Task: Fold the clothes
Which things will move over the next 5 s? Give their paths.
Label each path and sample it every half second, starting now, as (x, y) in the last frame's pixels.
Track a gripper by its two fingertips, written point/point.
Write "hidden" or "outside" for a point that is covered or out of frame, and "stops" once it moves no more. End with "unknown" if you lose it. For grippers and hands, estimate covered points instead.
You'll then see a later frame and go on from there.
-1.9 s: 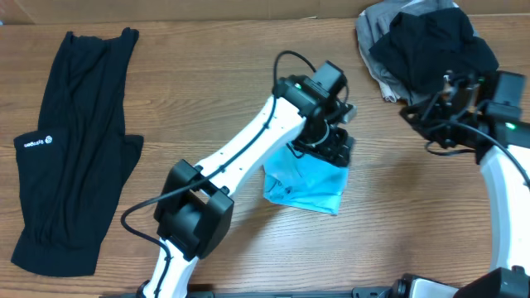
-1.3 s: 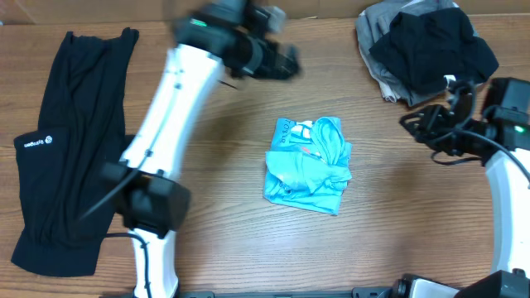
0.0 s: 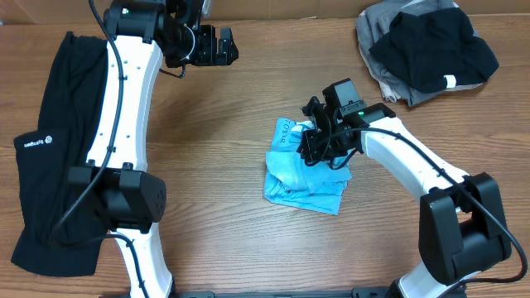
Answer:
robot's left gripper: (199, 58)/(236, 54) (198, 58)/(236, 54) (199, 58)/(236, 54) (199, 57)/(236, 54) (199, 57)/(236, 53) (198, 57)/(235, 54) (196, 52)/(234, 50) (172, 52)/(210, 46) stops
robot's right gripper: (298, 155)/(303, 154) (293, 155)/(305, 153) (289, 156)/(305, 151) (292, 161)/(301, 157) (307, 175)/(307, 175) (333, 198)/(333, 198) (302, 160)/(324, 158) (275, 170)/(296, 163) (285, 165)/(285, 165) (337, 182)/(337, 182) (348, 216)/(348, 216)

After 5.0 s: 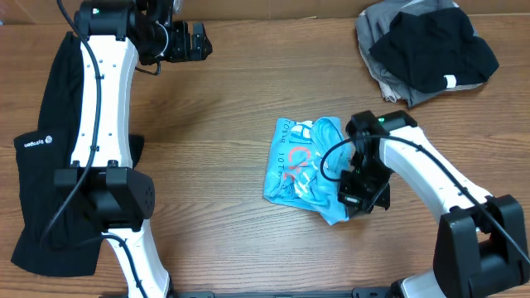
robot's right gripper: (348, 216)/(348, 216) (354, 228)/(354, 228) (340, 209)/(353, 213) (313, 128)/(331, 127) (314, 130)/(330, 127) (329, 131)/(335, 130) (349, 121)/(357, 122) (362, 139)/(371, 143) (335, 148)/(349, 149) (344, 150)/(351, 151) (347, 150)/(347, 150)

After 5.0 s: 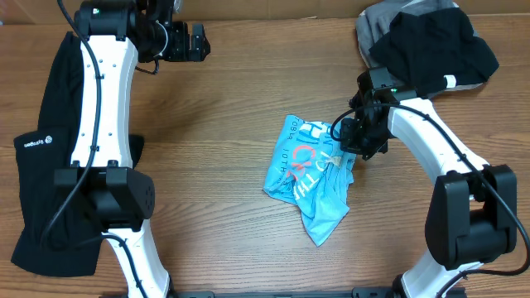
light blue printed T-shirt: (314, 171) (319, 172) (321, 172) (317, 172) (314, 150) (323, 107) (352, 65) (412, 25) (432, 32) (433, 37) (432, 37)
robot's right gripper: (347, 150)/(347, 150) (387, 160)/(387, 160) (361, 155)/(385, 167) (323, 167)/(351, 179) (311, 164)/(312, 164) (323, 118)/(323, 119) (359, 36)/(360, 36) outside (435, 37)/(438, 59) (456, 47)/(471, 75) (457, 5)/(495, 20)

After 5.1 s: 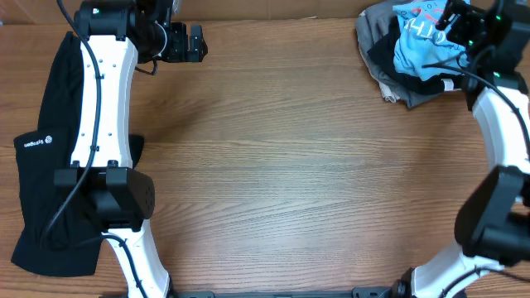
robot's right gripper: (451, 2)/(490, 16) (411, 29)/(445, 39) (395, 38)/(430, 45) outside/(468, 2) outside outside outside (403, 42)/(456, 35) (391, 135)/(433, 129) (395, 155)/(435, 151) (391, 162)/(430, 159)

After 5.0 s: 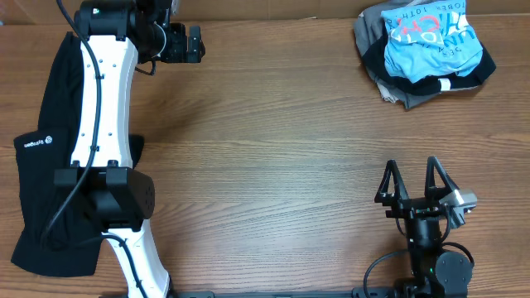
robot's left gripper: (163, 54)/(203, 51) (163, 54)/(203, 51) (163, 54)/(203, 51) (163, 54)/(203, 51) (163, 54)/(203, 51) (156, 56)/(200, 56) (133, 73)/(185, 79) (145, 145)/(192, 152) (140, 167)/(186, 170) (141, 174)/(186, 176) (141, 174)/(186, 176)
robot's right gripper: (391, 162)/(430, 159) (380, 168)/(418, 169) stops

